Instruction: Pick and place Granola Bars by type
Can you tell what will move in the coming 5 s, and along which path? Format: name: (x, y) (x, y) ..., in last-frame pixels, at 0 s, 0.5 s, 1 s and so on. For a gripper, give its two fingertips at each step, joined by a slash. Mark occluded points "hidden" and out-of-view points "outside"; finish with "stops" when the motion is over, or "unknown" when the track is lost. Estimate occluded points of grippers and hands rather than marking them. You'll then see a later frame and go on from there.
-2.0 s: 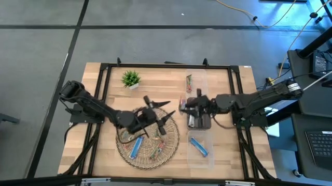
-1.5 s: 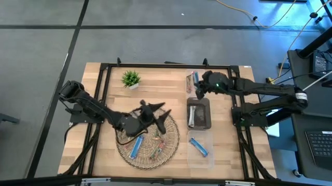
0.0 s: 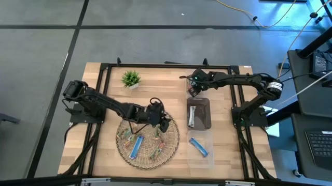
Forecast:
green and tan granola bar with silver back: (157, 131) (157, 131) (157, 131) (157, 131) (156, 130) (159, 126) (167, 118) (183, 111) (184, 106) stops
robot's left gripper: (167, 116)/(171, 120) (162, 116)/(167, 119) (160, 124)/(165, 127) (157, 125)/(162, 128) (156, 125)/(162, 128) (158, 126)/(160, 128) (164, 120)/(166, 121) (184, 108)/(185, 110) (186, 102)/(187, 105) stops
robot's right gripper: (194, 89)/(198, 86) (197, 80)/(202, 76) (201, 80)/(206, 76) (201, 81)/(205, 77) (200, 82)/(205, 78) (200, 82)/(205, 78) (197, 85)/(199, 79) (195, 109)/(192, 100) (190, 113)/(186, 102) (183, 115)/(180, 105) (182, 112)/(181, 108)

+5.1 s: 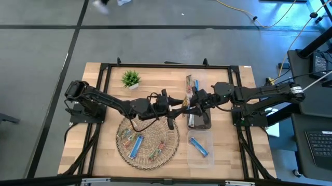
green and tan granola bar with silver back: (185, 105) (192, 103) (198, 105) (198, 110) (197, 114) stops
robot's left gripper: (186, 101)/(188, 107) (179, 106)/(181, 113) (172, 114)/(174, 121) (143, 122)/(148, 127) (125, 126)/(131, 130) (125, 127)/(131, 131) (125, 128)/(131, 132) (125, 130)/(130, 133) (128, 131)/(130, 132) (159, 119)/(160, 120) (177, 111)/(177, 114)
robot's right gripper: (182, 112)/(181, 108) (192, 112)/(192, 109) (200, 112)/(201, 110) (200, 114)/(201, 112) (200, 115)/(201, 113) (200, 116)/(202, 114) (199, 118)/(202, 113) (195, 113)/(199, 108) (192, 107)/(195, 102) (187, 115)/(187, 109) (183, 120)/(182, 112)

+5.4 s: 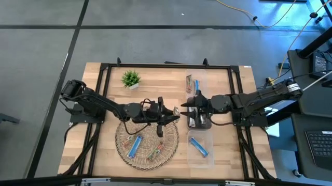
green and tan granola bar with silver back: (176, 114) (176, 114) (176, 114) (176, 113) (176, 113) (183, 116) (191, 115) (195, 111) hidden hidden hidden
robot's left gripper: (180, 114)/(180, 116) (180, 114)/(180, 116) (180, 114)/(180, 117) (180, 114)/(180, 117) (179, 110)/(180, 115) (178, 112)/(179, 121) (167, 112)/(170, 119) (144, 124)/(149, 129) (129, 133)/(134, 137) (126, 135)/(132, 140) (127, 138)/(130, 141)
robot's right gripper: (180, 112)/(181, 105) (182, 121)/(180, 111) (178, 123)/(176, 112) (176, 121)/(175, 115) (176, 120)/(175, 117) (182, 123)/(182, 120) (197, 120)/(198, 118) (201, 116)/(202, 115) (196, 117)/(197, 114) stops

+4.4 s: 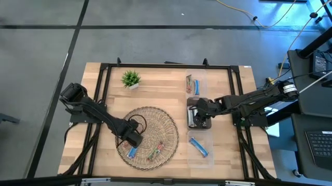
red and green granola bar with blue back: (129, 139) hidden hidden hidden (173, 119) (177, 116) (177, 115) (178, 114) (179, 114) (179, 113) (183, 103)
robot's left gripper: (127, 135)/(132, 139) (126, 138)/(131, 141) (128, 138)/(130, 140) (150, 128)/(151, 130) (174, 120)/(175, 123) (177, 117)/(178, 120) (176, 114)/(177, 117) (180, 116)/(181, 118) (181, 114)/(181, 117) (181, 114)/(181, 118) (169, 115)/(171, 122)
robot's right gripper: (194, 117)/(197, 114) (194, 117)/(197, 114) (195, 117)/(197, 114) (187, 116)/(188, 111) (183, 128)/(181, 122) (184, 130)/(181, 124) (185, 131)/(182, 122) (180, 122)/(179, 112) (176, 124)/(174, 115) (176, 121)/(175, 118) (182, 114)/(182, 111)

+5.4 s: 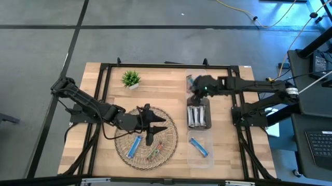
robot's left gripper: (166, 121)/(167, 127) (159, 120)/(161, 126) (153, 117)/(156, 123) (148, 121)/(152, 126) (130, 130)/(135, 134) (131, 137)/(136, 140) (133, 141)/(138, 144) stops
robot's right gripper: (192, 92)/(193, 90) (196, 87)/(198, 86) (196, 91)/(197, 90) (196, 91)/(198, 89) (196, 91)/(199, 88) (194, 87)/(198, 84) stops

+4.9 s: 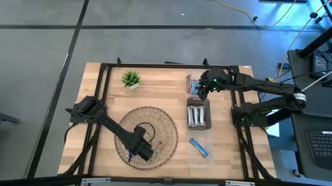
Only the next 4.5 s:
blue granola bar: (134, 147) (134, 147) (133, 146) (135, 142) (147, 129) (166, 119) (174, 113) (175, 113) (176, 114) (181, 114)
robot's left gripper: (133, 139)/(140, 143) (135, 143)/(141, 146) (136, 143)/(139, 145) (139, 141)/(142, 142) (150, 128)/(152, 129) (171, 116)/(172, 119) (178, 111)/(179, 114) (180, 113)/(180, 117) (180, 113)/(180, 117) (175, 111)/(177, 120)
robot's right gripper: (196, 88)/(199, 84) (196, 88)/(199, 84) (196, 88)/(199, 84) (196, 89)/(199, 85) (190, 100)/(190, 95) (187, 118)/(184, 111) (179, 122)/(178, 110) (172, 122)/(171, 110) (173, 120)/(172, 116) (175, 120)/(175, 117)

